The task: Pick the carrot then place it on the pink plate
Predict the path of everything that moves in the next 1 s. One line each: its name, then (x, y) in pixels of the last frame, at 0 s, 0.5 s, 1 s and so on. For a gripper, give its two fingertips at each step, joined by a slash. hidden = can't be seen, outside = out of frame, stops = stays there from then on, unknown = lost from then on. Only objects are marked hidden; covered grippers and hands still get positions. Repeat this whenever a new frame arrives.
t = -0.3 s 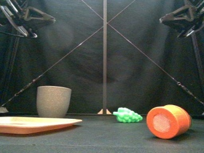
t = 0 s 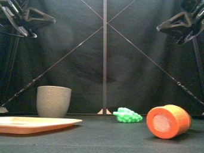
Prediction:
right gripper: (157, 28)/(158, 30) (169, 2)/(170, 5) (179, 37)/(148, 70)

